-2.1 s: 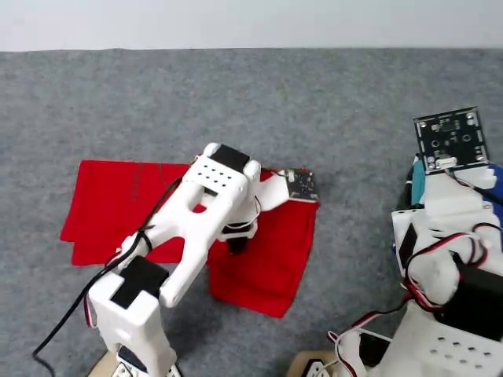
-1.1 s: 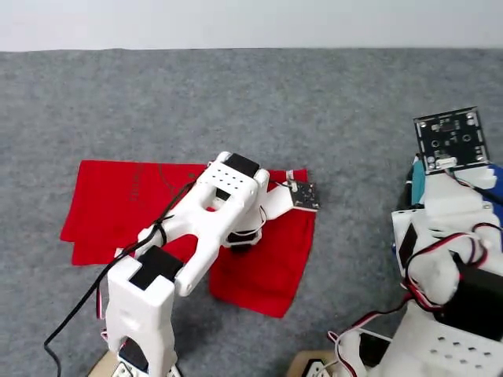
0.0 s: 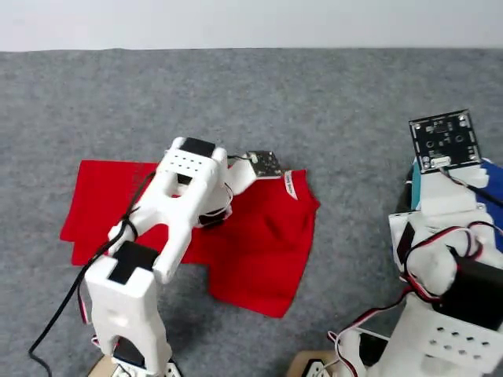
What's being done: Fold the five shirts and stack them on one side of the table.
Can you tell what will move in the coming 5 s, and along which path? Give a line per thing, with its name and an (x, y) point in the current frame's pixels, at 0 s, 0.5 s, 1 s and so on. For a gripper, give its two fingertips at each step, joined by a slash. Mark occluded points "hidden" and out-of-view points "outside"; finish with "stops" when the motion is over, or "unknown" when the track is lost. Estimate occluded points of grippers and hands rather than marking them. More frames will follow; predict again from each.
left gripper: (212, 224)/(218, 227) (225, 226)/(230, 229) (244, 229)/(249, 231) (253, 228)/(258, 230) (262, 231)/(267, 234) (270, 240)/(275, 244) (278, 249)/(283, 253) (292, 242)/(297, 247) (300, 246)/(305, 251) (301, 250)/(307, 254) (284, 270)/(289, 274)

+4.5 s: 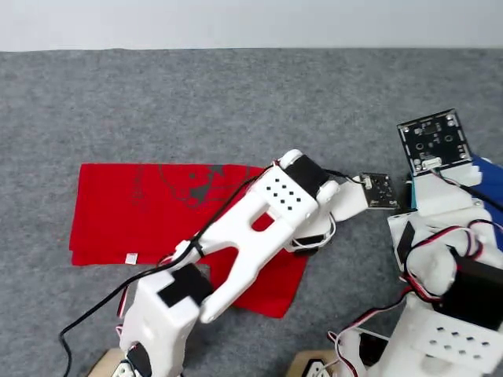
red shirt: (200, 226) (200, 226) (200, 226) (199, 220) (196, 215) stops
left gripper: (301, 250)/(307, 254) (284, 270)/(289, 274) (268, 290)/(272, 294) (269, 275)/(273, 279) (268, 243)/(273, 246) (266, 224)/(271, 227) (267, 207)/(272, 211) (258, 213)/(263, 217) (237, 233)/(242, 236) (229, 221)/(234, 223) (194, 200)/(204, 201)
right gripper: (426, 255)/(417, 257) (432, 256)/(422, 258) (437, 257)/(428, 259) stops

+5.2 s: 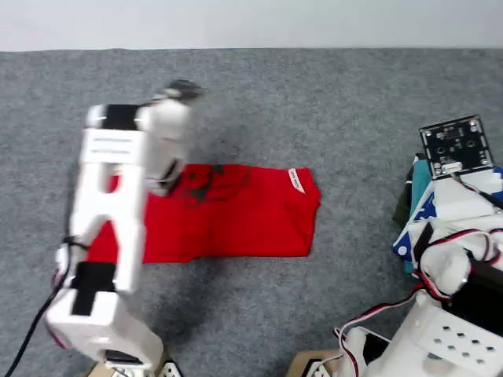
red shirt: (194, 213) (194, 213) (194, 213) (194, 213) (194, 213) (193, 214) (193, 214) (193, 214) (193, 214) (196, 211) (210, 199)
left gripper: (157, 190)/(173, 192) (80, 221)/(112, 225) (75, 214)/(108, 218) (81, 221)/(112, 224) (88, 221)/(104, 222) (86, 217)/(98, 218) (71, 207)/(94, 208) (57, 198)/(91, 198) (78, 218)/(107, 219) (100, 209)/(112, 210) (140, 156)/(148, 157)

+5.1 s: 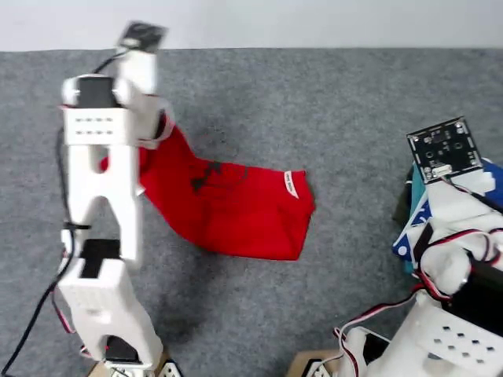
red shirt: (212, 196) (248, 203) (258, 207) (261, 211) (263, 214) (263, 214) (263, 214) (263, 214) (263, 214) (259, 225) (258, 225)
left gripper: (148, 145)/(155, 147) (255, 176)/(262, 179) (297, 207)/(303, 211) (291, 201)/(301, 209) (252, 188)/(266, 196) (167, 162)/(181, 167) (36, 188)/(50, 186) outside outside outside outside
right gripper: (440, 258)/(431, 259) (440, 258)/(431, 259) (440, 258)/(431, 259) (440, 258)/(431, 259) (431, 255)/(422, 257) (409, 249)/(400, 251) (332, 238)/(324, 240) (269, 231)/(261, 234) (215, 224)/(208, 228) (206, 256)/(200, 260) (220, 193)/(214, 197)

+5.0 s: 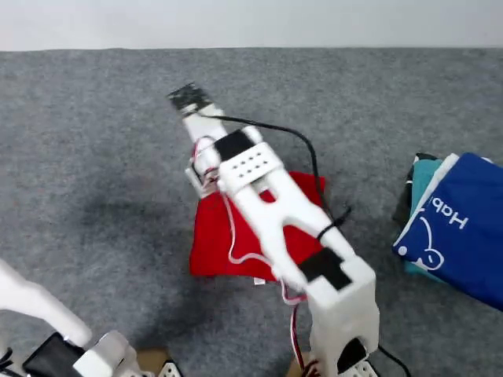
red shirt: (258, 225) (248, 221) (248, 221) (248, 221) (248, 221) (248, 221) (247, 220) (247, 221) (250, 225) (253, 226) (258, 214)
right gripper: (220, 193)/(214, 197) (212, 187)/(206, 190) (222, 170)/(215, 174) (262, 221)/(256, 224) (288, 261)/(282, 264) (291, 266)/(284, 271) (289, 257)/(280, 263) (289, 245)/(279, 249) (290, 234)/(280, 237) (292, 222)/(283, 224) (300, 207)/(292, 210)

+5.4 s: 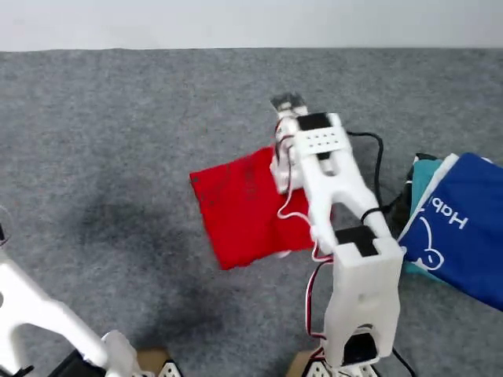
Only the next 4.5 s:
red shirt: (262, 205) (264, 198) (266, 190) (267, 185) (267, 185) (267, 184) (271, 180) (278, 173) (330, 153) (409, 159)
right gripper: (306, 195)/(299, 198) (298, 183)/(287, 186) (291, 171)/(276, 173) (286, 165)/(267, 167) (295, 183)/(265, 188) (298, 190)/(264, 197) (300, 184)/(275, 191) (305, 175)/(293, 180) (346, 154)/(338, 157) (427, 159)/(419, 159)

